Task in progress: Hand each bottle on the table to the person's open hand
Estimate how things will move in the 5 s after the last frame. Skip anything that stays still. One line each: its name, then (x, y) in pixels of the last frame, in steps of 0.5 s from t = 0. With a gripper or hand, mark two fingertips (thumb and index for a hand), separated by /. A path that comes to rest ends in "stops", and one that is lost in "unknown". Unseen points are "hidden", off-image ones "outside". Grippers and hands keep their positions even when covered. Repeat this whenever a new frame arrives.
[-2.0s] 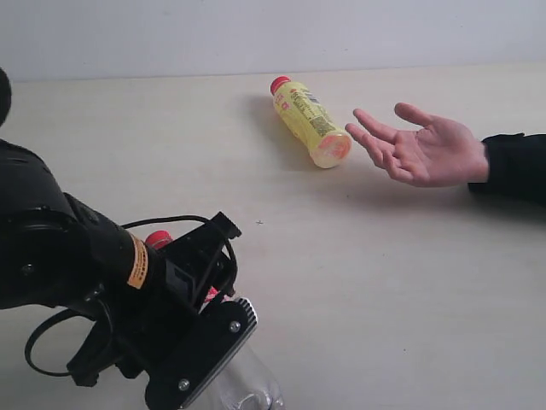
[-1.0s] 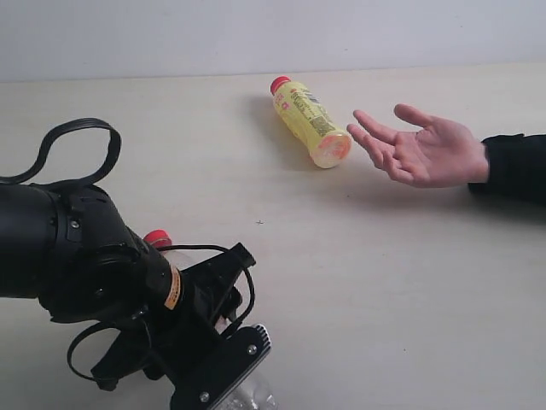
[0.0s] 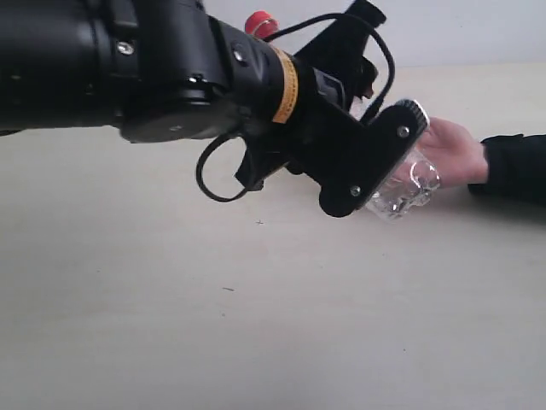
clear bottle with red cap: (339, 115) (371, 124) (403, 133) (415, 138) (414, 140) (414, 142) (411, 137) hidden hidden hidden hidden
left gripper: (369, 85)/(316, 154) (402, 102)/(351, 158) (435, 120)/(387, 162) (446, 125)/(400, 164) (444, 124)/(399, 165) (445, 123)/(398, 169) (440, 106)/(384, 165) (443, 79)/(381, 151) (403, 61)/(346, 140) (336, 52)/(292, 135) (312, 58)/(279, 147)
person's hand: (395, 110)/(354, 114) (397, 110)/(356, 115) (399, 109)/(358, 117) (401, 105)/(360, 121) (404, 99)/(364, 125) (406, 94)/(367, 128) (406, 93)/(366, 127) (410, 80)/(369, 112) outside outside outside

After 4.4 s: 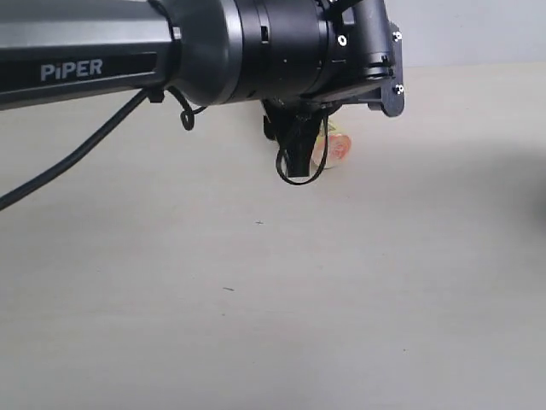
left gripper: (341, 51)/(294, 132) (317, 57)/(282, 144) (293, 62)/(269, 156) (231, 94)/(205, 196) (160, 132)/(130, 243) (89, 170)/(54, 290) outside outside outside outside outside
person's hand: outside outside outside outside outside (520, 0)/(479, 0) (451, 61)/(401, 80) (398, 108)/(343, 140) (397, 111)/(344, 140) (398, 112)/(346, 141) (398, 117)/(347, 142)

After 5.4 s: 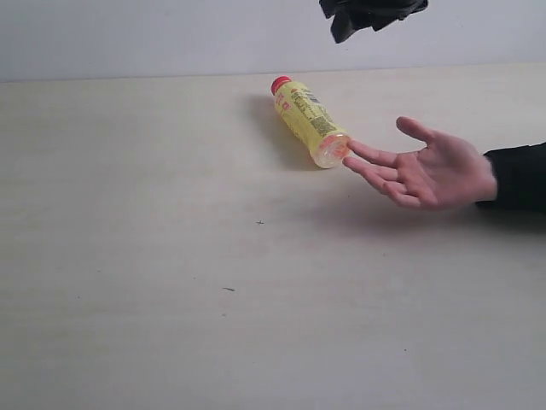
yellow bottle with red cap: (310, 122) (310, 122) (310, 122) (311, 126) (322, 74) (361, 53) (452, 117) (467, 153) (452, 167) (438, 172) (433, 173)
right gripper: (338, 41)/(378, 29) (279, 111)/(325, 88) (284, 127)/(327, 107) (290, 131)/(327, 112) (295, 76)/(338, 57) (325, 53)/(377, 30) (408, 114)/(465, 87) (427, 152)/(477, 130) (417, 168)/(462, 148) (407, 174)/(450, 155) (403, 175)/(453, 154)
person's hand: (398, 121)/(348, 143) (394, 129)/(348, 147) (394, 129)/(348, 147) (394, 129)/(347, 147) (395, 128)/(347, 147) (396, 126)/(346, 146) (397, 125)/(346, 146) (398, 124)/(347, 146) (404, 121)/(349, 149) (410, 118)/(352, 151) (416, 111)/(353, 149)

